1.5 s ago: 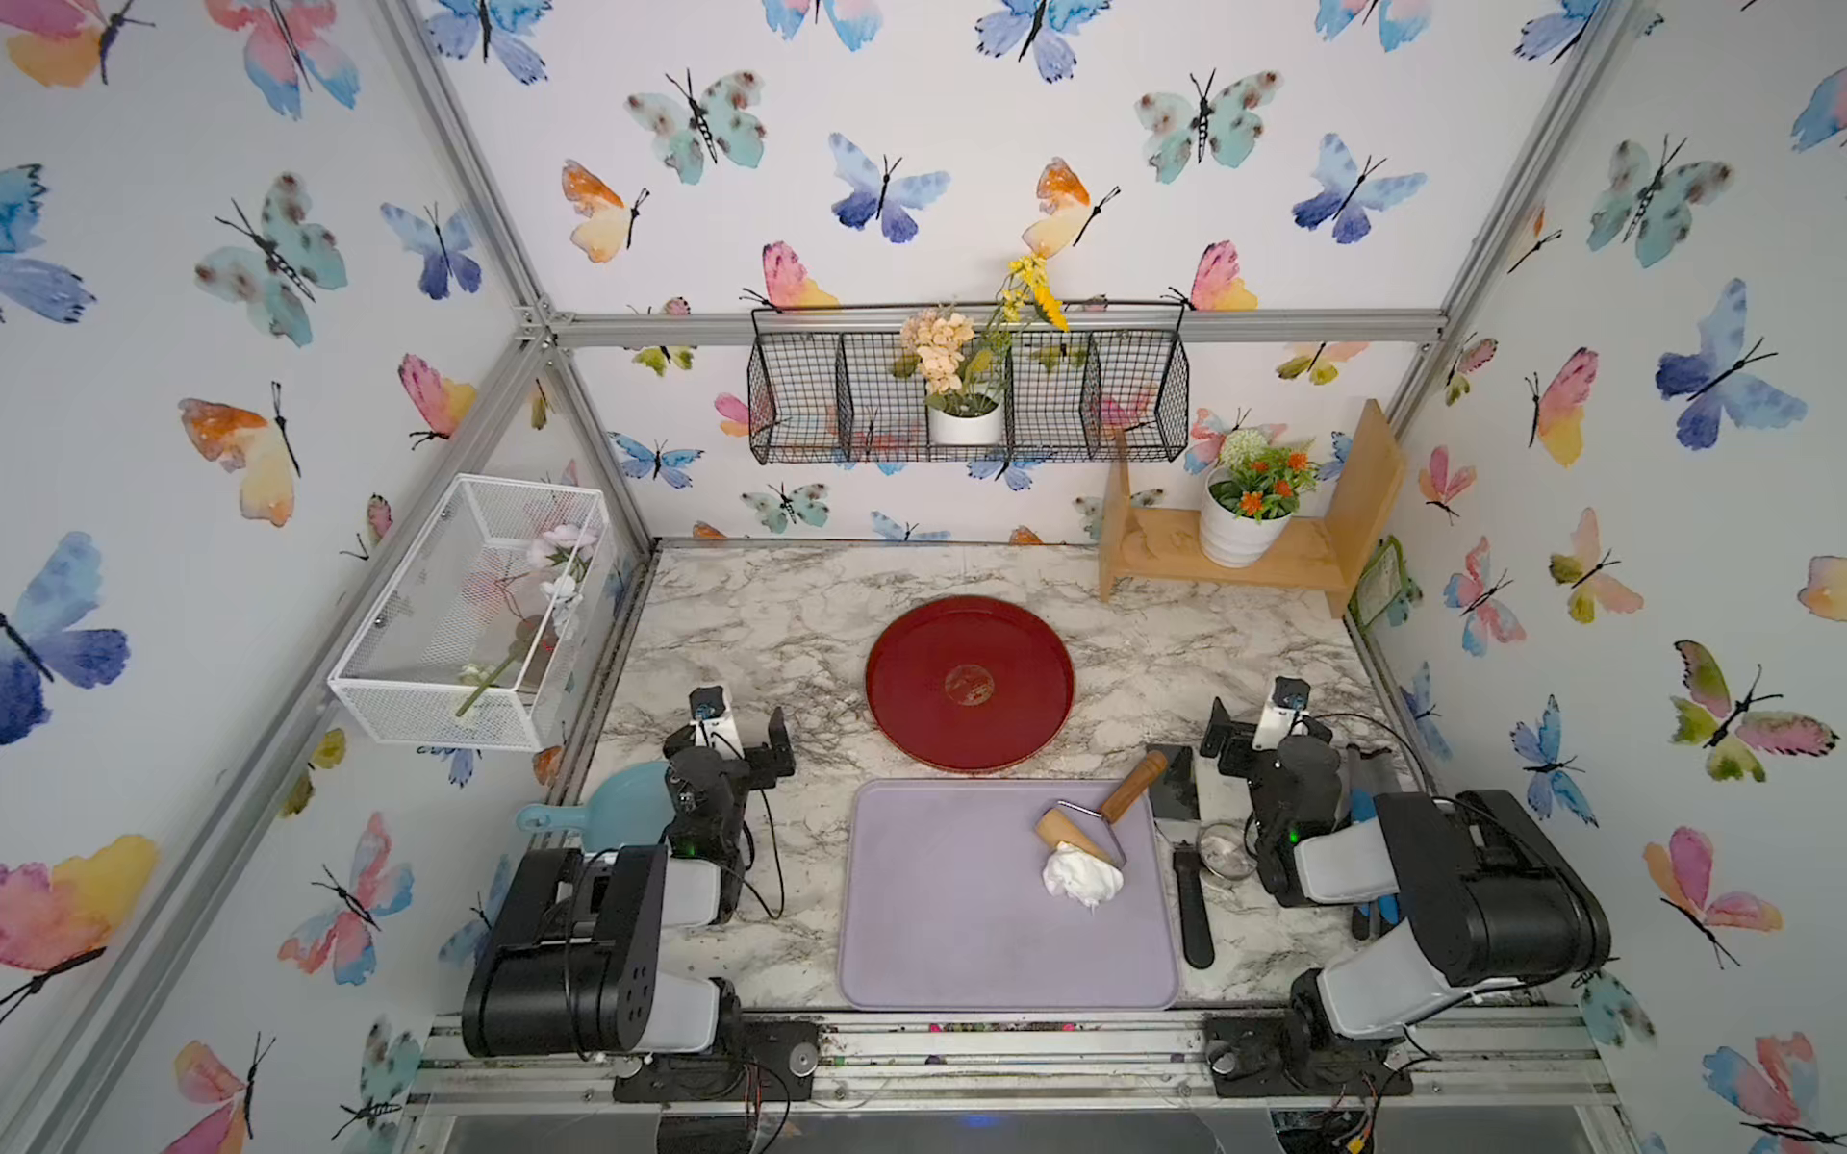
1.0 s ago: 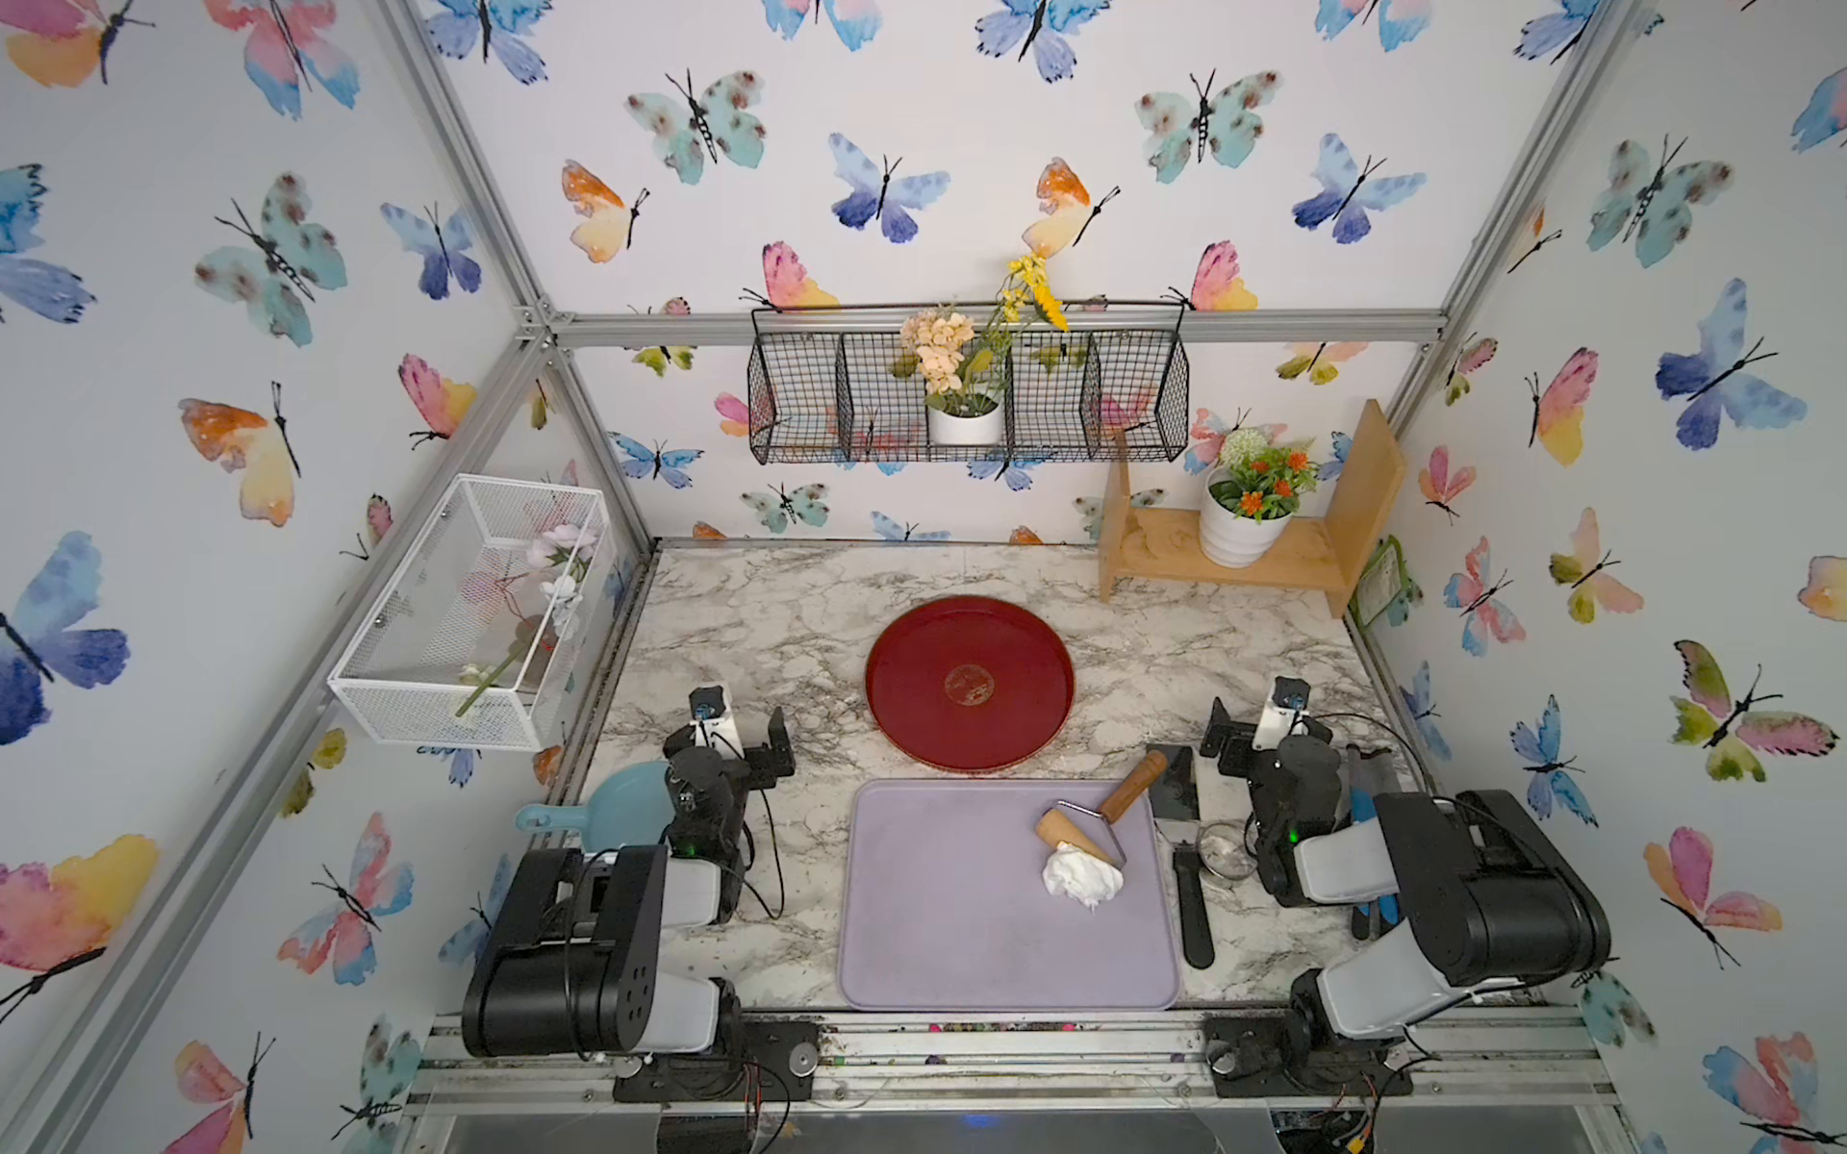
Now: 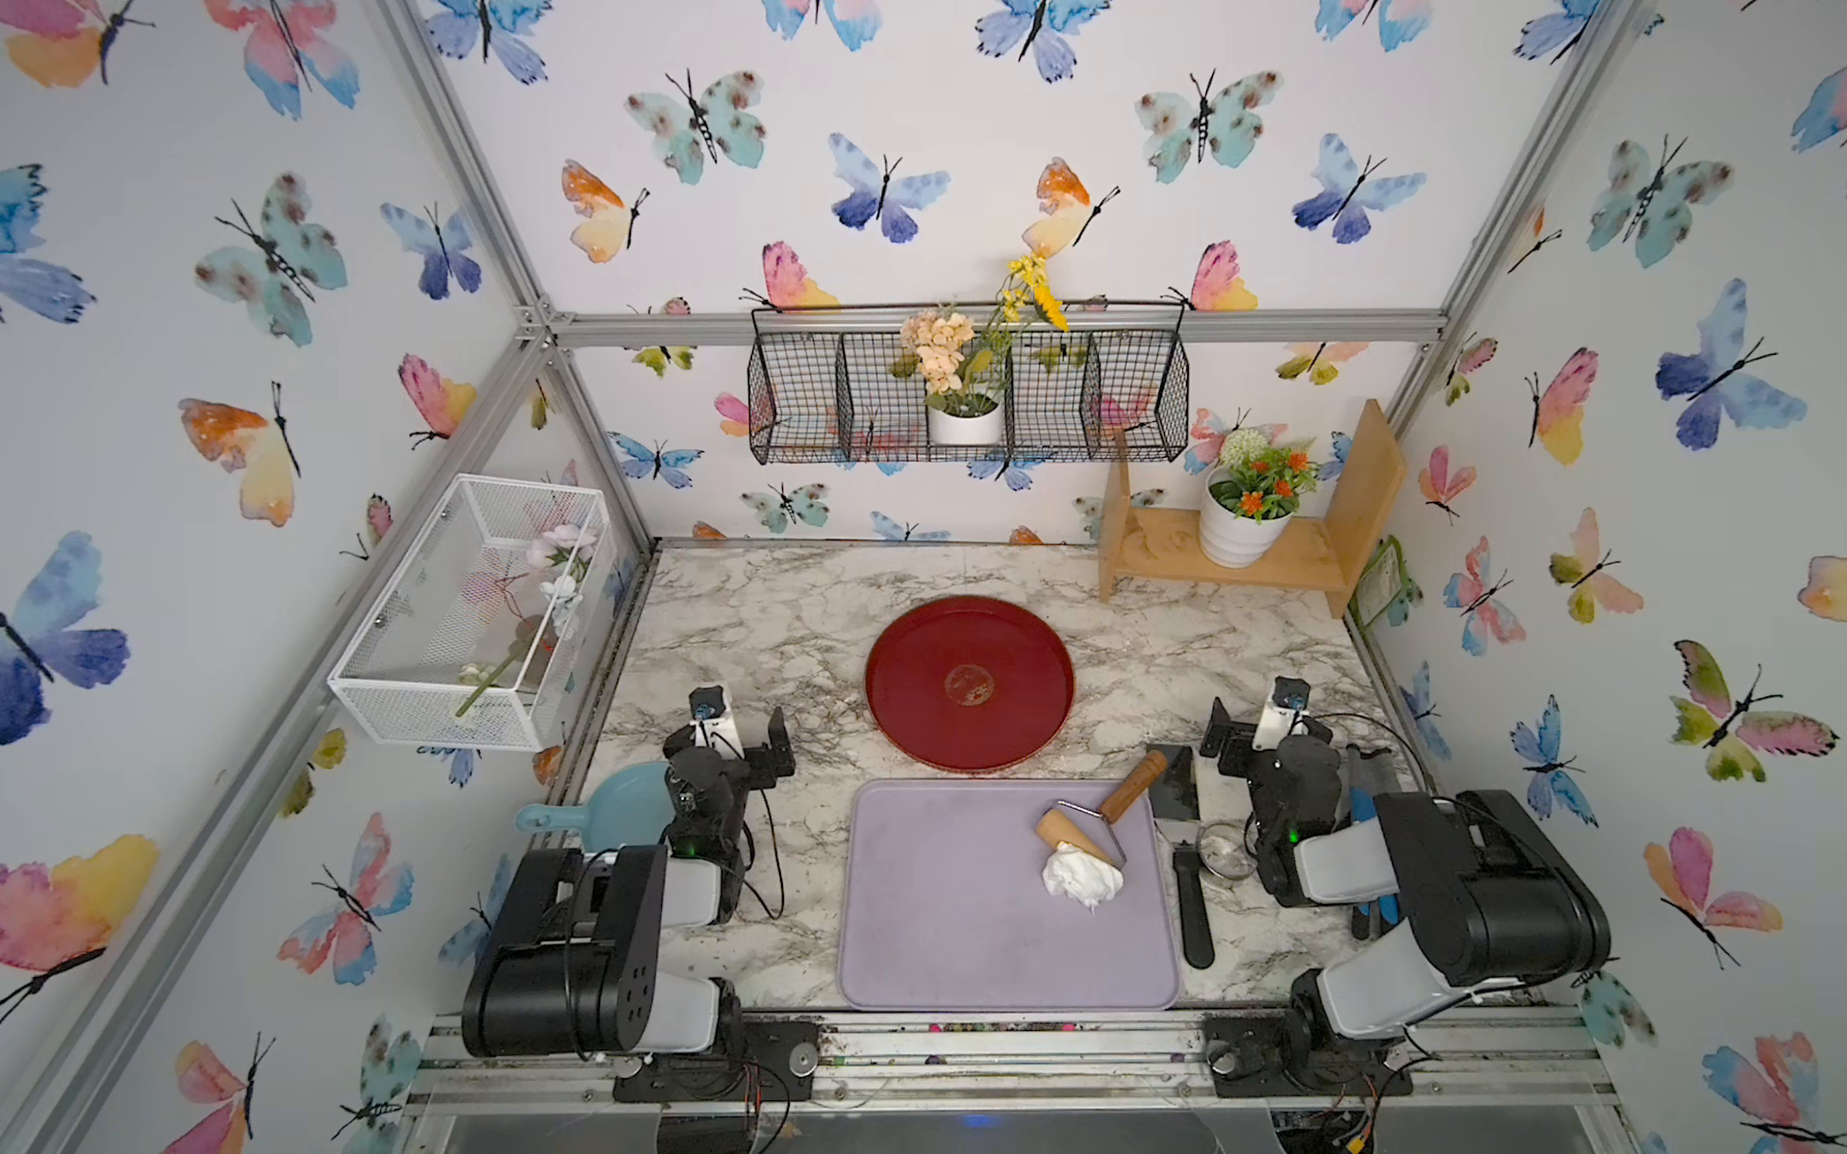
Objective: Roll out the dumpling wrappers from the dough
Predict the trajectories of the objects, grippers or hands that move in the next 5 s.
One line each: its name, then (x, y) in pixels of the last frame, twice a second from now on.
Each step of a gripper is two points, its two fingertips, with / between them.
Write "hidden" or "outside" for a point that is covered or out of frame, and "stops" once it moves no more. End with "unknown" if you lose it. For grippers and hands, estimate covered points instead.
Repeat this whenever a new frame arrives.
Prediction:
robot's left gripper: (707, 717)/(780, 711) (707, 717)/(780, 711) (693, 674)/(770, 666) (688, 663)/(760, 639) (807, 698)/(872, 696) (902, 734)/(967, 753) (911, 739)/(976, 759) (906, 745)/(972, 764) (906, 745)/(972, 764) (905, 743)/(971, 763) (925, 747)/(987, 776)
robot's right gripper: (1219, 702)/(1293, 711) (1219, 702)/(1293, 711) (1232, 679)/(1309, 691) (1218, 643)/(1287, 662) (1176, 693)/(1225, 713) (1149, 733)/(1186, 754) (1132, 761)/(1164, 782) (1123, 760)/(1150, 777) (1118, 759)/(1133, 769) (1125, 736)/(1138, 745) (1141, 712)/(1155, 719)

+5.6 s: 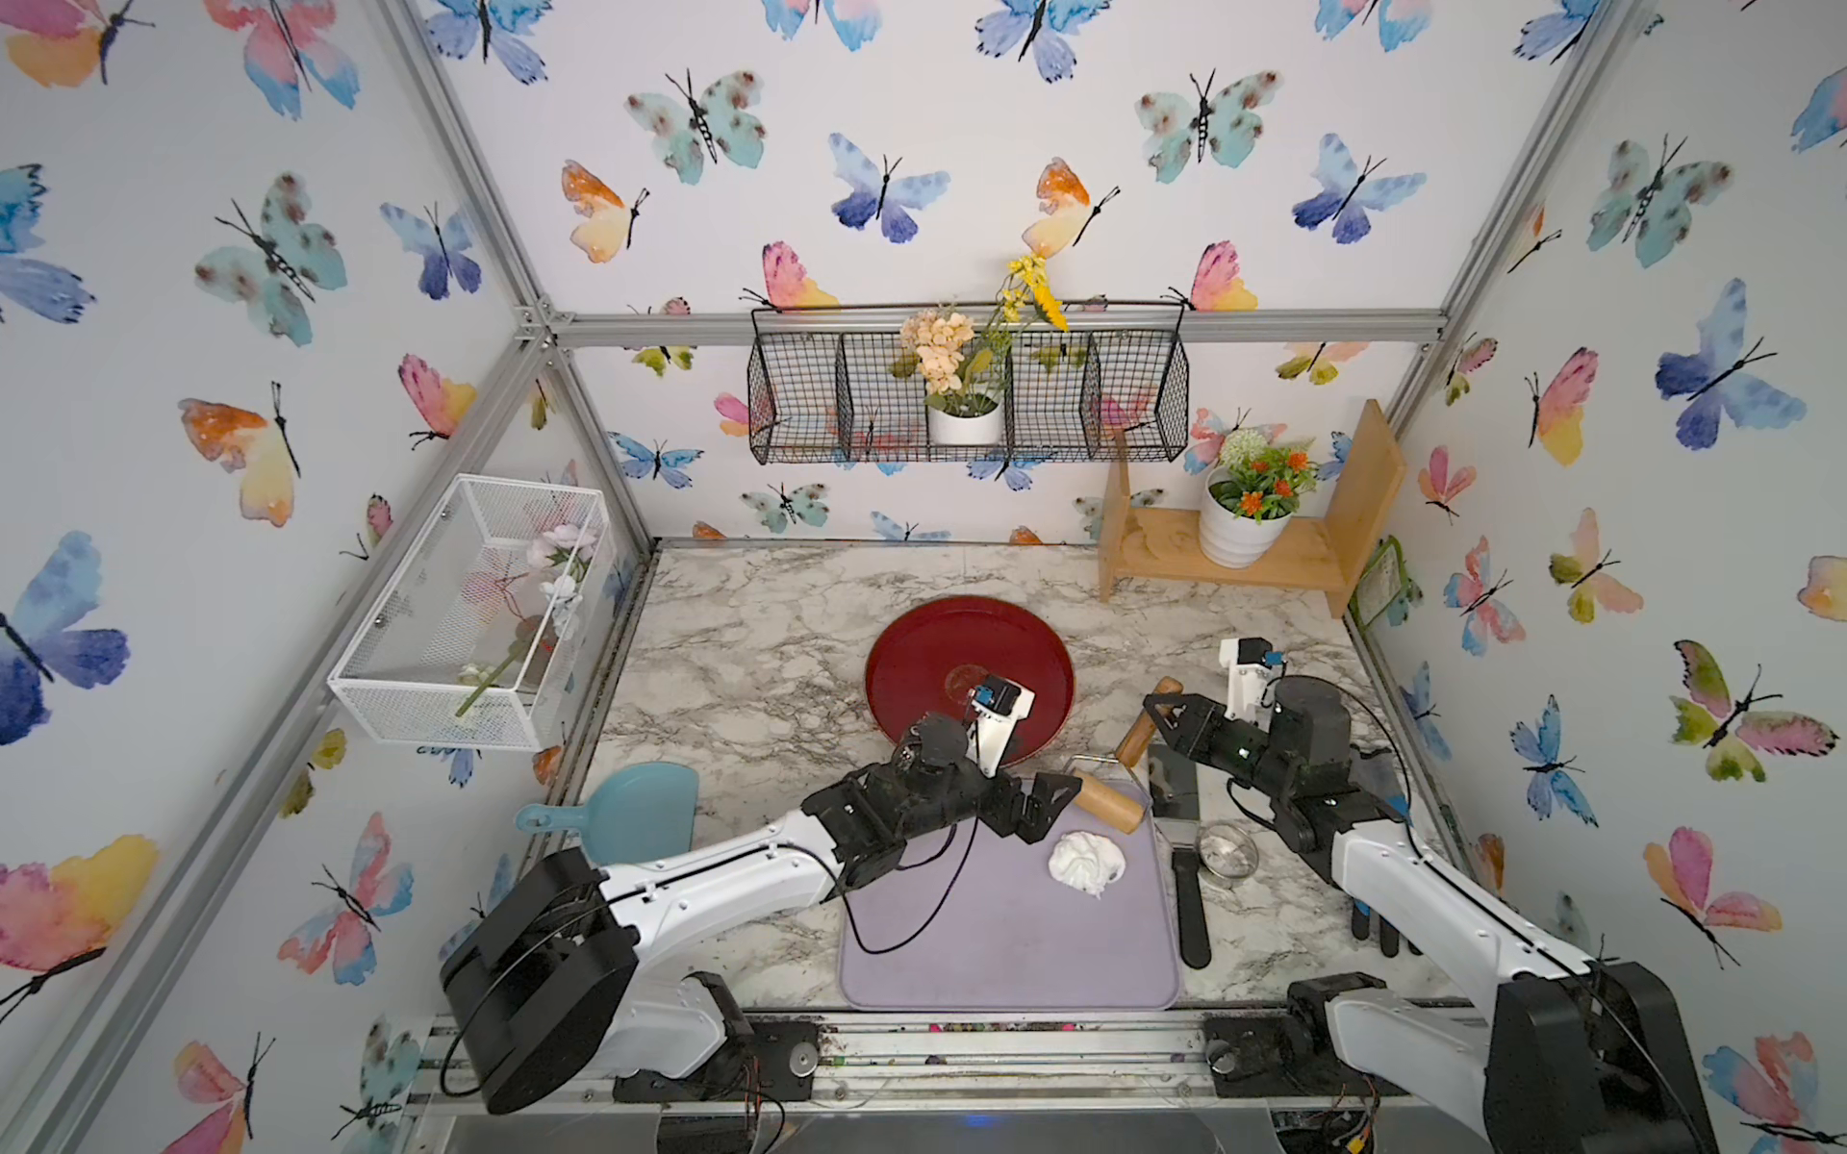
wooden dough roller: (1126, 765) (1120, 762) (1117, 765) (1113, 781) (1094, 793) (1066, 801) (1060, 811) (1062, 812) (1072, 797) (1119, 807) (1136, 822)
robot's left gripper: (1021, 742)/(1080, 783) (1088, 737)/(1138, 779) (1108, 741)/(1145, 772) (1119, 752)/(1134, 765) (1087, 776)/(1100, 789) (1079, 783)/(1085, 803) (1077, 793)/(1082, 814) (1075, 794)/(1080, 815) (1045, 755)/(1069, 823) (926, 762)/(987, 792) (869, 811)/(936, 811)
robot's right gripper: (1147, 699)/(1160, 704) (1140, 696)/(1151, 697) (1134, 701)/(1143, 700) (1130, 709)/(1139, 707) (1112, 733)/(1127, 718) (1092, 777)/(1093, 735) (1067, 778)/(1066, 752) (1058, 774)/(1057, 756) (1063, 752)/(1069, 738) (1124, 761)/(1140, 755) (1143, 765)/(1161, 761)

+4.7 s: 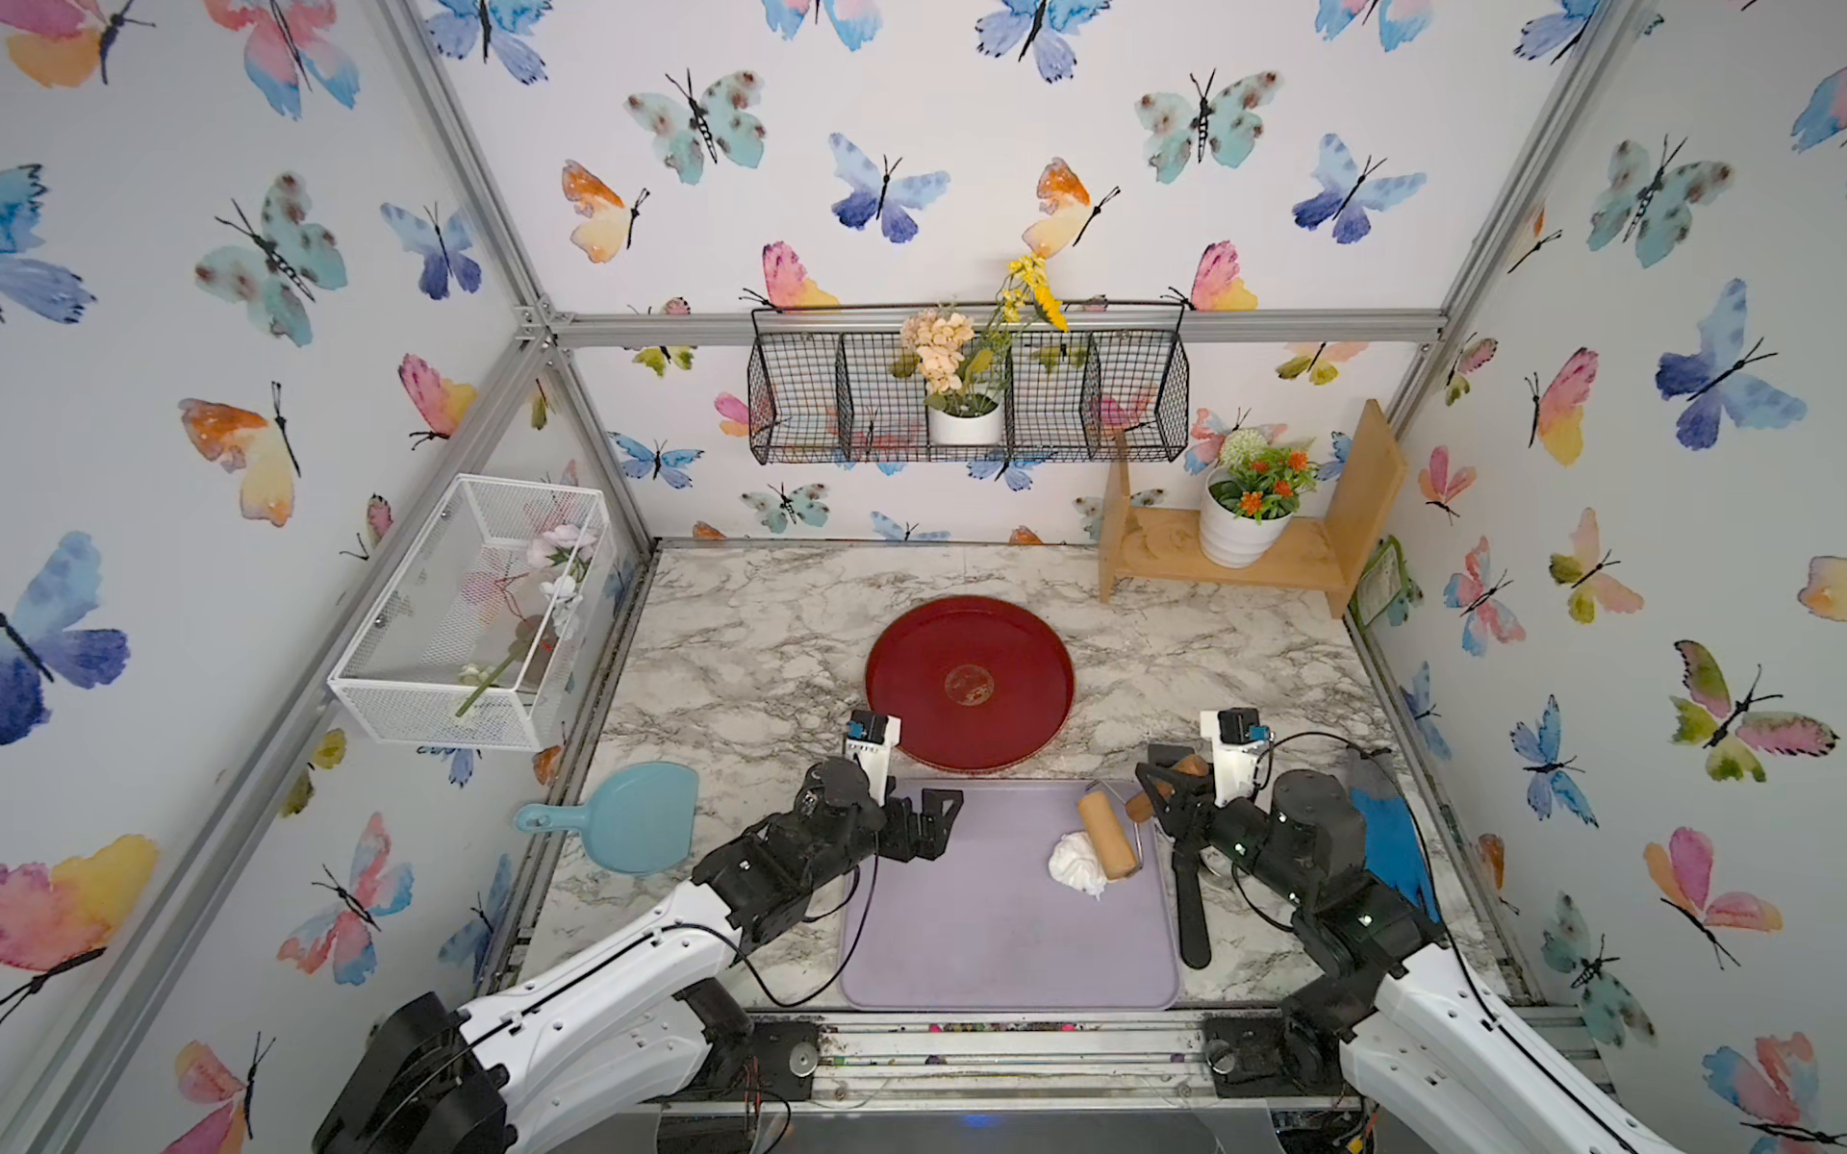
wooden dough roller: (1134, 816) (1137, 825) (1135, 827) (1132, 827) (1118, 826) (1093, 828) (1068, 831) (1100, 825) (1111, 822) (1084, 827) (1068, 830)
robot's left gripper: (893, 783)/(959, 796) (876, 826)/(941, 827) (894, 846)/(957, 849) (902, 853)/(965, 857) stops
robot's right gripper: (1138, 768)/(1155, 762) (1142, 777)/(1159, 774) (1143, 784)/(1160, 782) (1136, 780)/(1153, 779) (1113, 778)/(1130, 775) (1083, 771)/(1100, 768) (1060, 777)/(1077, 773) (1100, 775)/(1120, 773) (1103, 772)/(1124, 770) (1054, 776)/(1073, 774) (1072, 775)/(1092, 773)

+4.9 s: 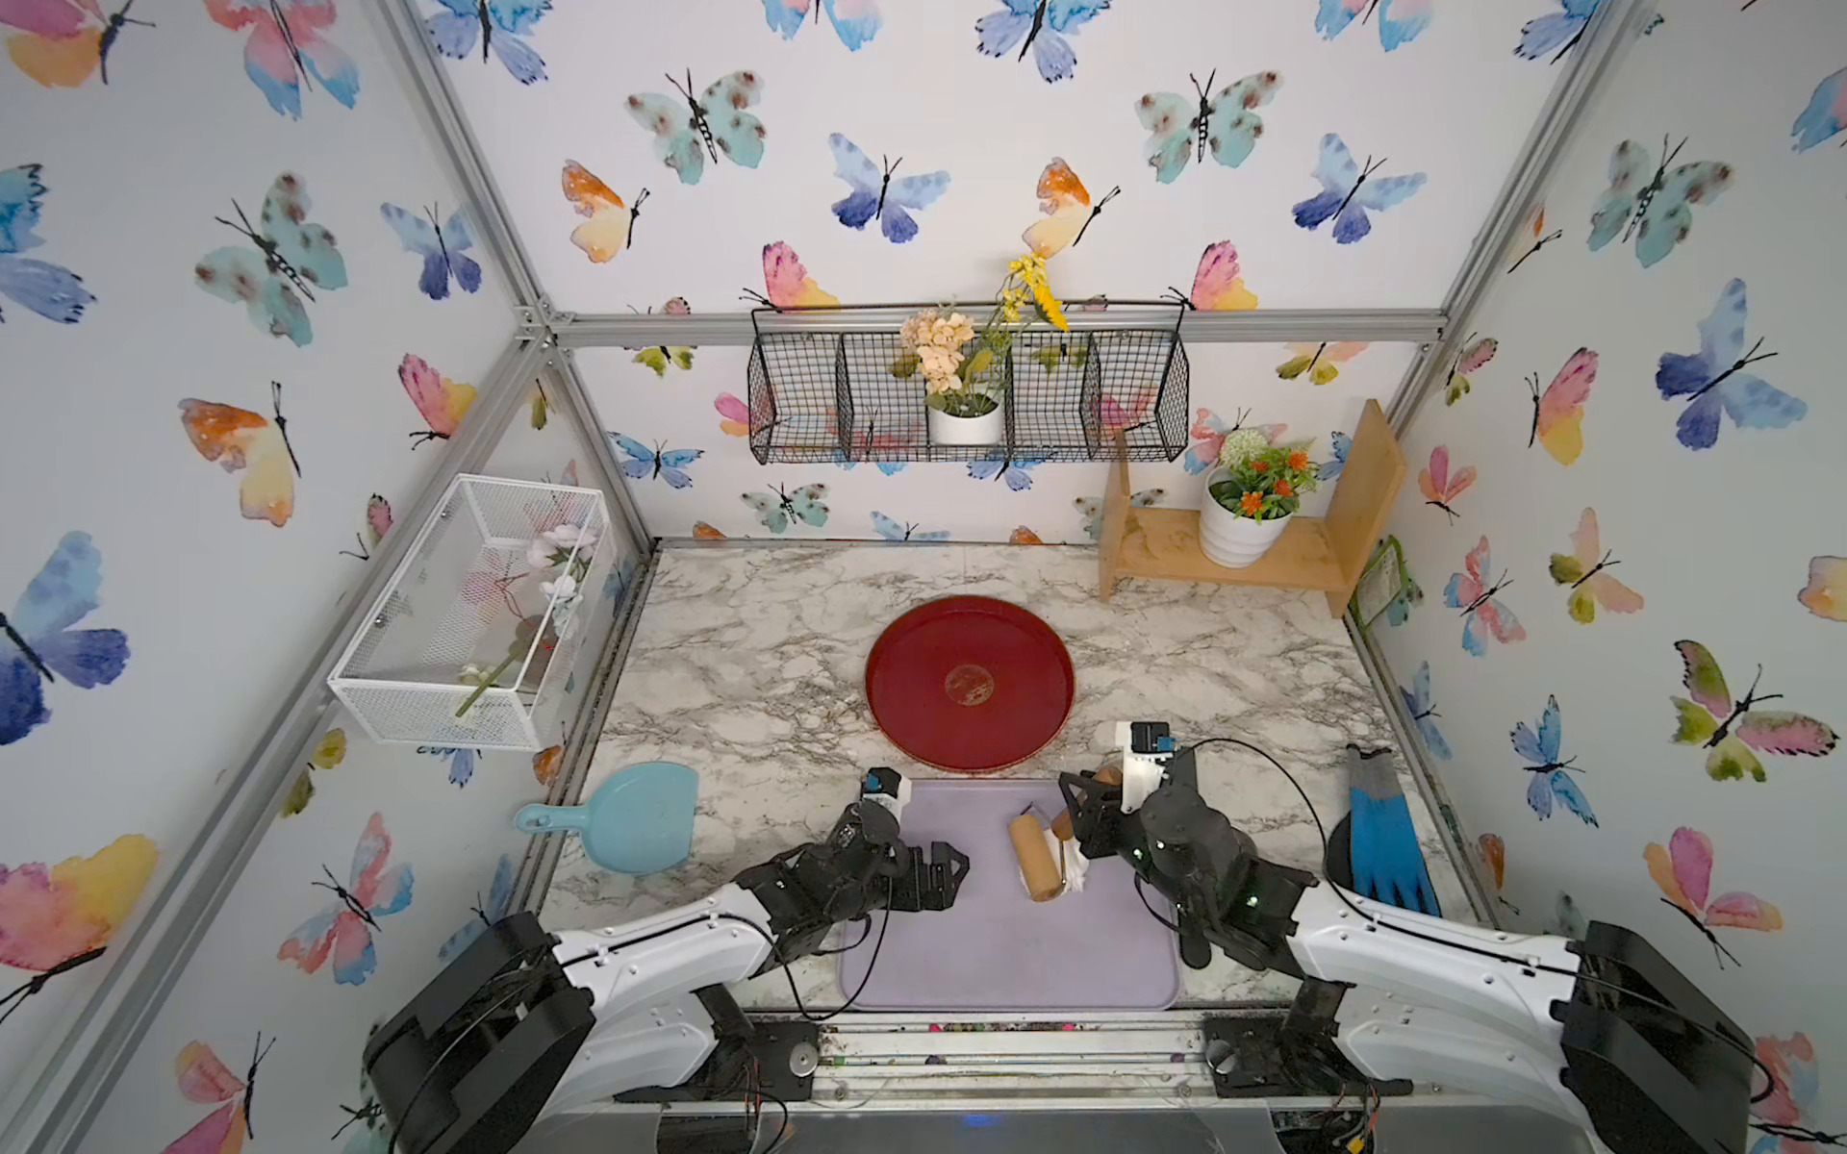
wooden dough roller: (1065, 831) (1090, 828) (1113, 825) (1090, 822) (1059, 830) (1055, 834) (1089, 821) (1086, 832) (1066, 842) (1063, 849) (1081, 847)
robot's left gripper: (903, 861)/(967, 864) (902, 861)/(966, 864) (900, 864)/(964, 866) (900, 864)/(964, 867) (899, 865)/(964, 867) (899, 864)/(963, 867) (898, 851)/(963, 855) (901, 815)/(966, 828) stops
robot's right gripper: (1065, 776)/(1084, 775) (1110, 777)/(1131, 774) (1103, 782)/(1125, 779) (1076, 769)/(1096, 767) (1044, 771)/(1063, 768) (1051, 784)/(1069, 781) (1074, 777)/(1094, 766) (1058, 802)/(1076, 786) (1029, 813)/(1043, 795) (1023, 817)/(1038, 800) (1073, 794)/(1091, 784)

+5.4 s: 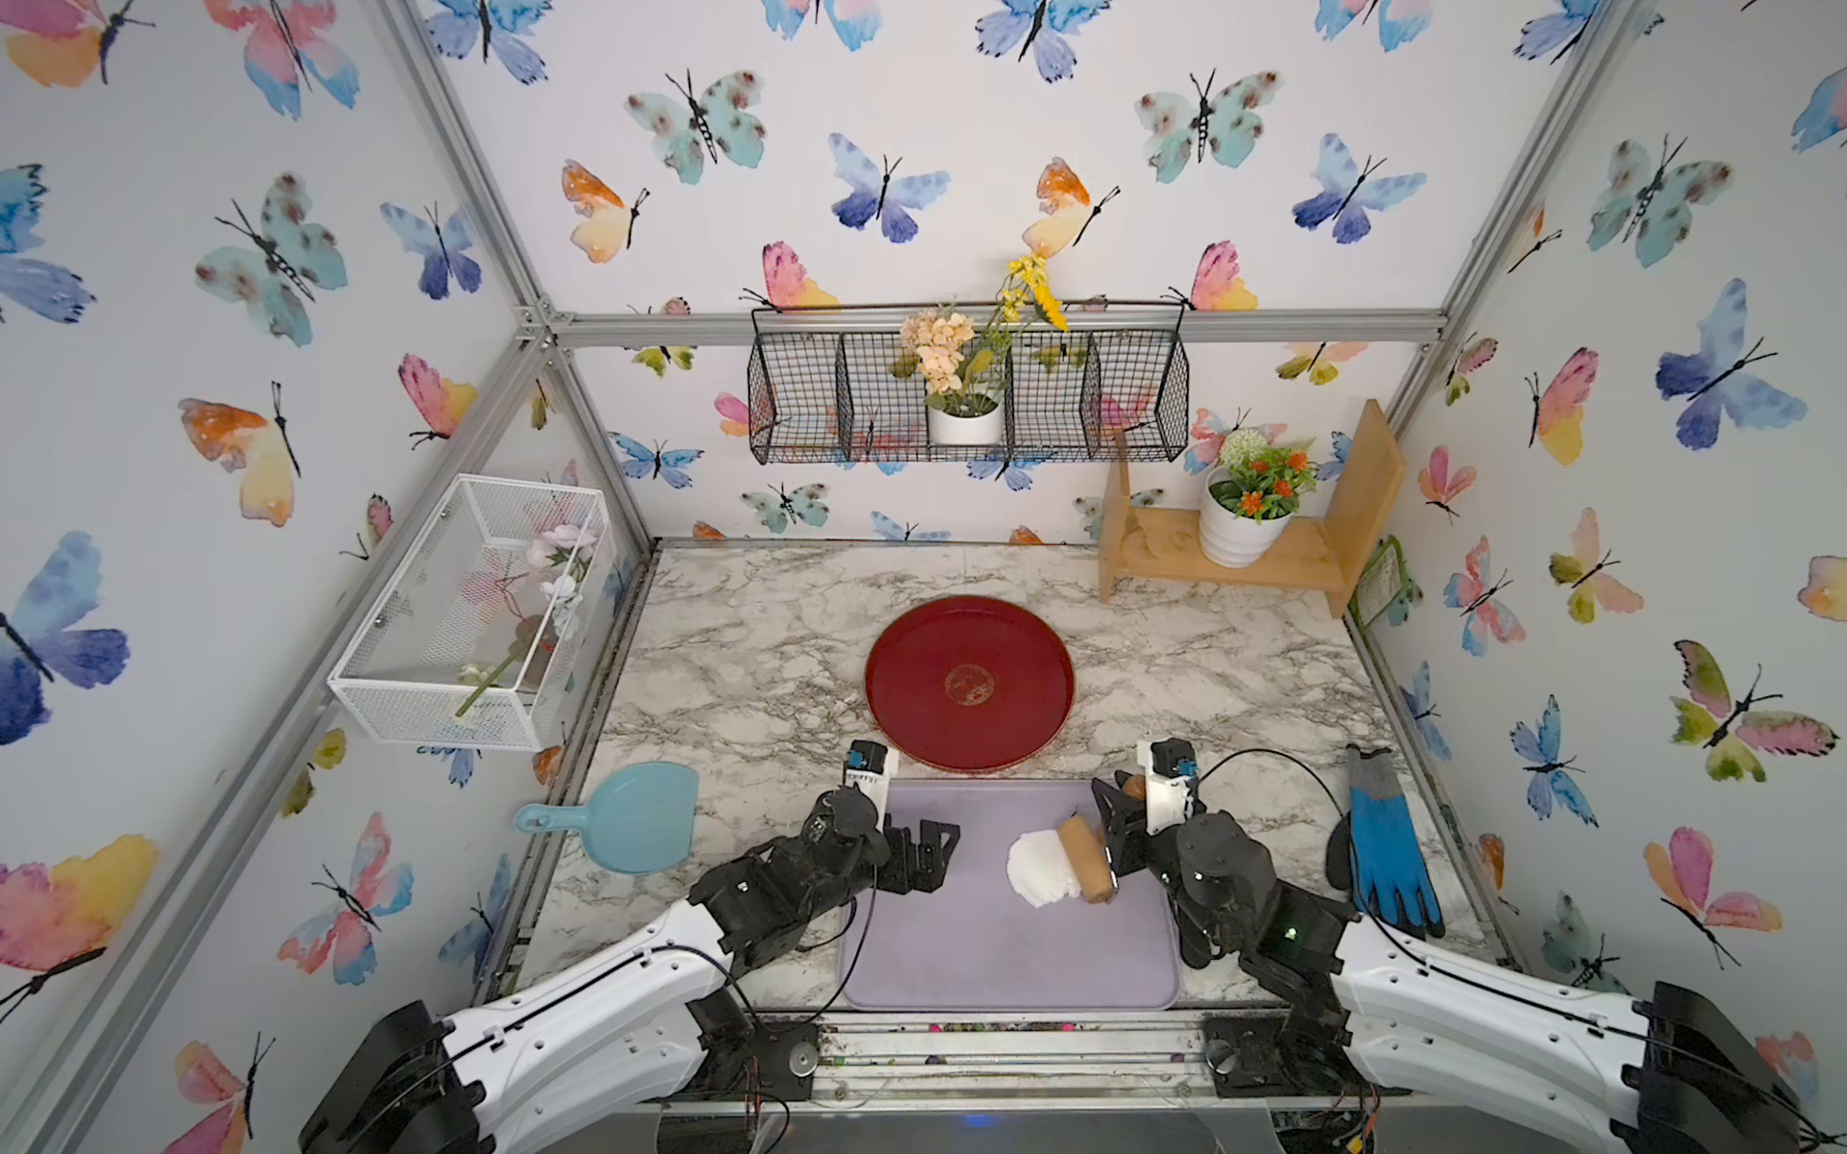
wooden dough roller: (1108, 831) (1117, 825) (1105, 823) (1097, 822) (1093, 828) (1074, 842) stops
robot's left gripper: (890, 821)/(957, 832) (889, 821)/(957, 832) (888, 820)/(956, 831) (887, 818)/(955, 830) (886, 852)/(952, 864) (891, 855)/(955, 868) (856, 827)/(928, 828) (812, 863)/(876, 853) (825, 872)/(866, 865) (834, 873)/(854, 870) (838, 870)/(847, 868)
robot's right gripper: (1096, 781)/(1117, 775) (1112, 767)/(1134, 765) (1099, 779)/(1120, 772) (1086, 783)/(1107, 775) (1060, 791)/(1079, 779) (1048, 801)/(1065, 788) stops

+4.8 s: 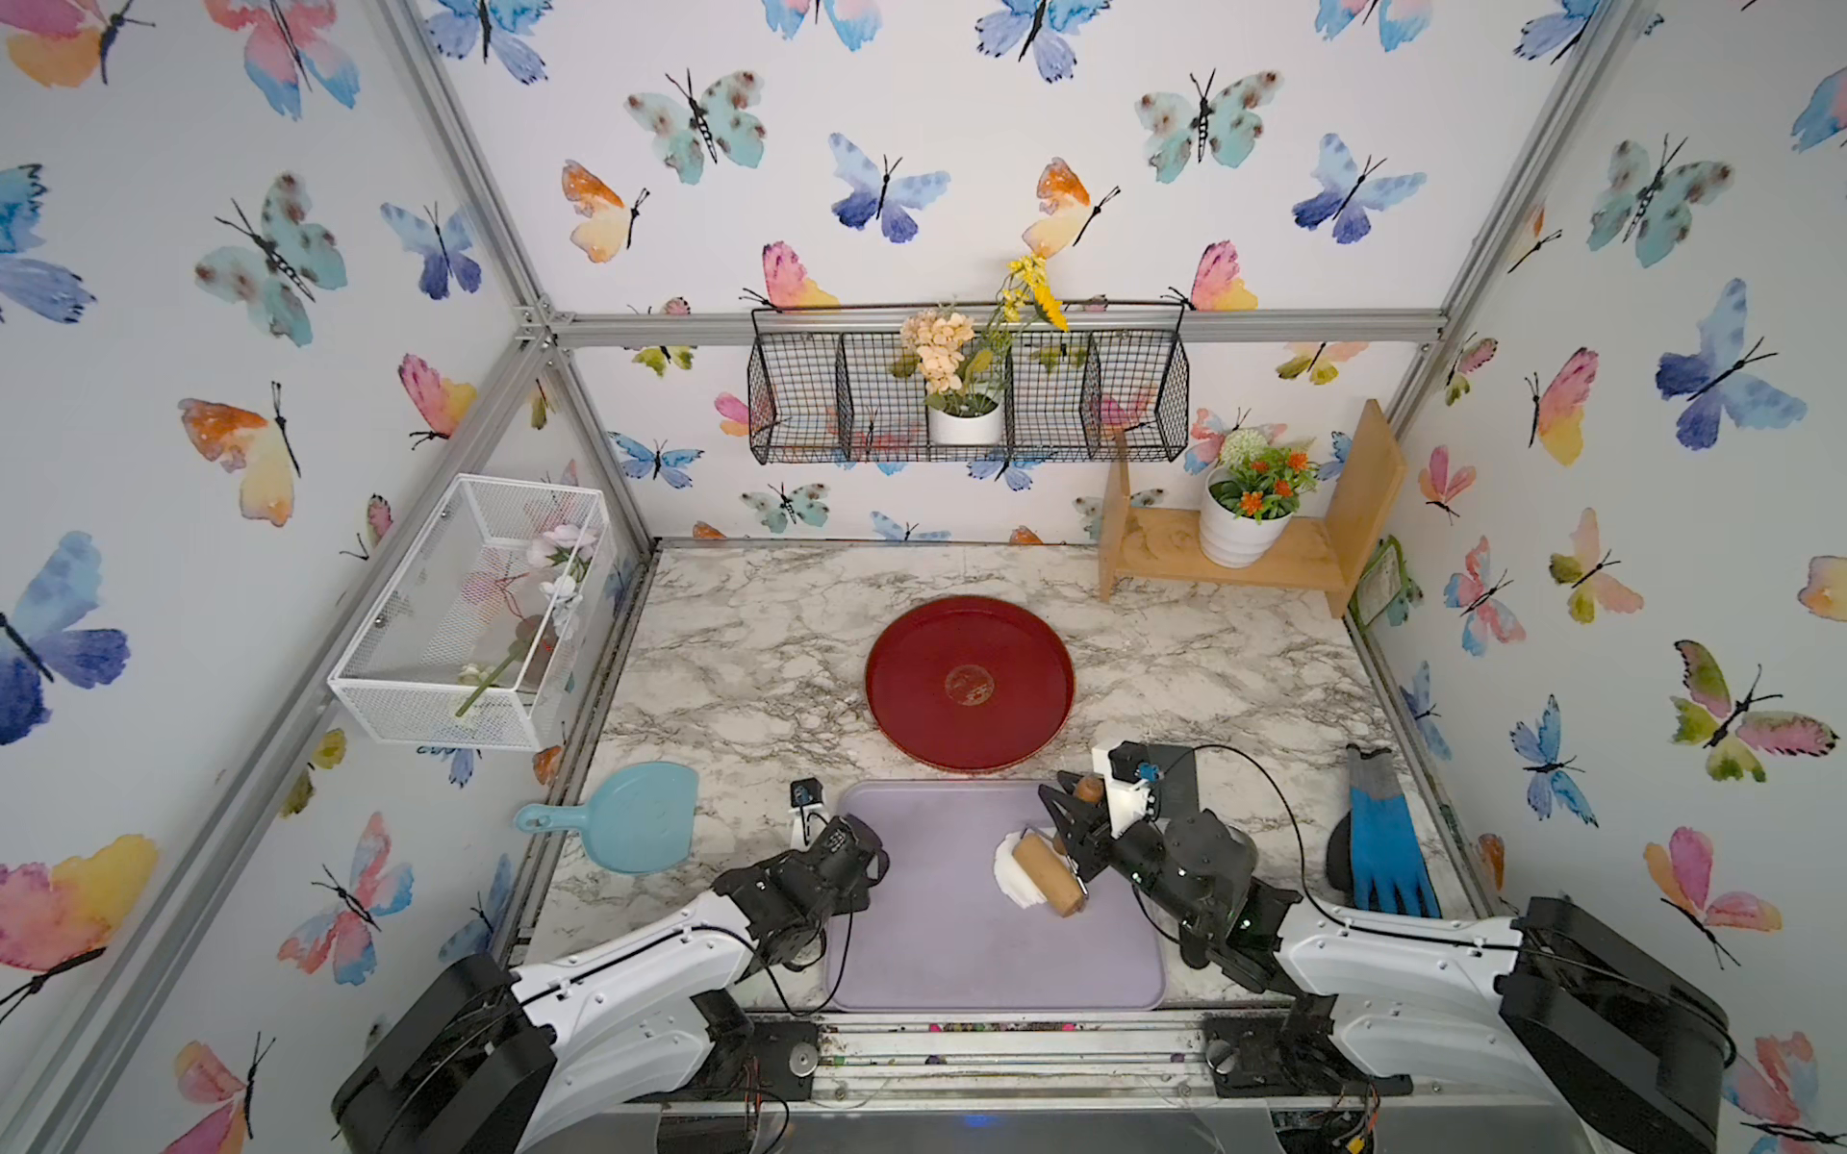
wooden dough roller: (1068, 840) (1064, 839) (1077, 835) (1091, 831) (1105, 834) (1118, 828) (1103, 828) (1088, 828) (1075, 832) (1060, 836) (1048, 840)
robot's right gripper: (1038, 793)/(1056, 782) (1029, 788)/(1045, 778) (1030, 787)/(1048, 777) (1084, 759)/(1105, 753) (1093, 776)/(1113, 770) (1113, 769)/(1134, 765) (1100, 771)/(1120, 768) (1085, 772)/(1104, 770) (1073, 768)/(1091, 766) (1063, 767)/(1081, 766) (1051, 776)/(1068, 775)

